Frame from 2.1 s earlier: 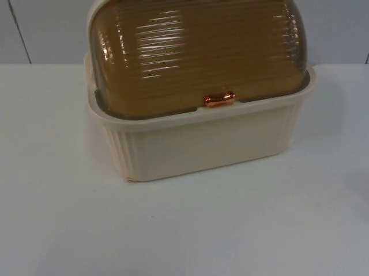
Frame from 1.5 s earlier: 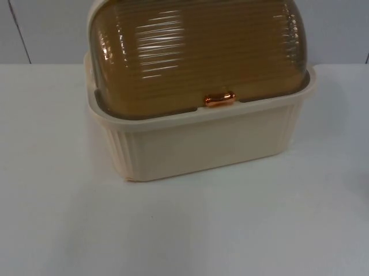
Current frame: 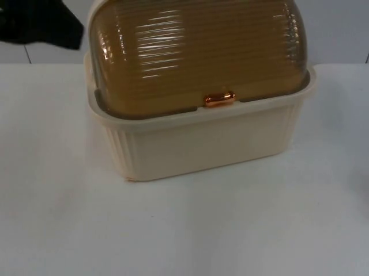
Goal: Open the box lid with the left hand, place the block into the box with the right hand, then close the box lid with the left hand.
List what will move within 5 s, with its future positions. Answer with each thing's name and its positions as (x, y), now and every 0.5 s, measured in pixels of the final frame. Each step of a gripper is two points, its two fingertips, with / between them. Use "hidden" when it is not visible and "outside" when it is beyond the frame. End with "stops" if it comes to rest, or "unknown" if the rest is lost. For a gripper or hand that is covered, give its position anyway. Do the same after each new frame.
left gripper: (61, 17)/(6, 0) (177, 91)/(139, 26) (235, 148)/(229, 63) (243, 148)/(237, 67) (233, 131)/(226, 73) (232, 107)/(228, 85) (222, 106)/(218, 92) stops

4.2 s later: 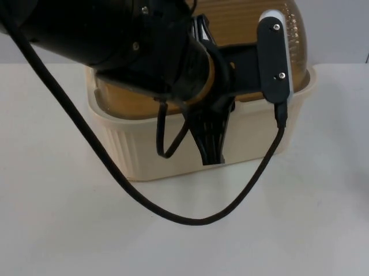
translucent amber box lid: (198, 53) (198, 53) (198, 52) (198, 47) (197, 30) (195, 22) (193, 15) stops
left gripper: (219, 105)/(217, 93) (219, 106)/(218, 94) (219, 105)/(217, 93) (213, 97)/(212, 86) (217, 62)/(216, 50) (208, 37)/(206, 26) (196, 16)/(194, 5) (189, 8)/(188, 0) (195, 11)/(190, 1) outside outside

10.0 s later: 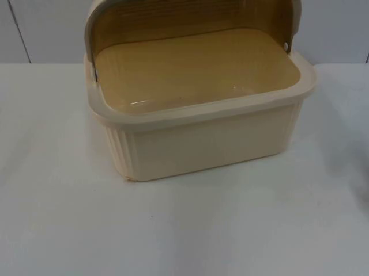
red block: hidden hidden hidden hidden hidden (290, 5) (266, 20) (243, 53) hidden hidden hidden
right gripper: outside outside outside outside outside (284, 2)/(295, 4) (257, 14)/(271, 21) (231, 48)/(249, 56) (230, 69)/(252, 69) (235, 79)/(261, 73) (240, 89)/(270, 76)

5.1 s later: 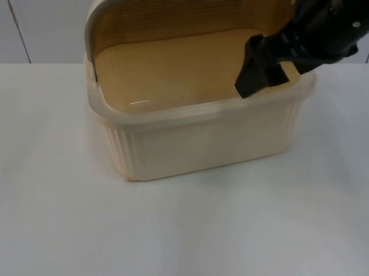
right gripper: (240, 91)/(272, 77) (300, 26)/(326, 15) outside outside outside outside outside outside outside outside outside

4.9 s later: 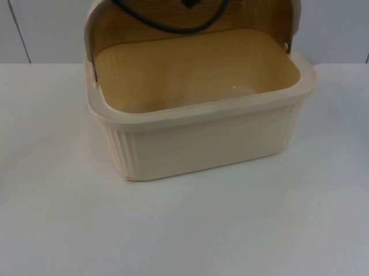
translucent amber box lid: (193, 16) (195, 30) (197, 44) (198, 52) stops
left gripper: (182, 0)/(177, 0) (189, 37)/(185, 34) (197, 74)/(194, 68) (204, 90)/(200, 82) (132, 85)/(126, 78) (49, 86)/(42, 81) outside outside outside outside outside

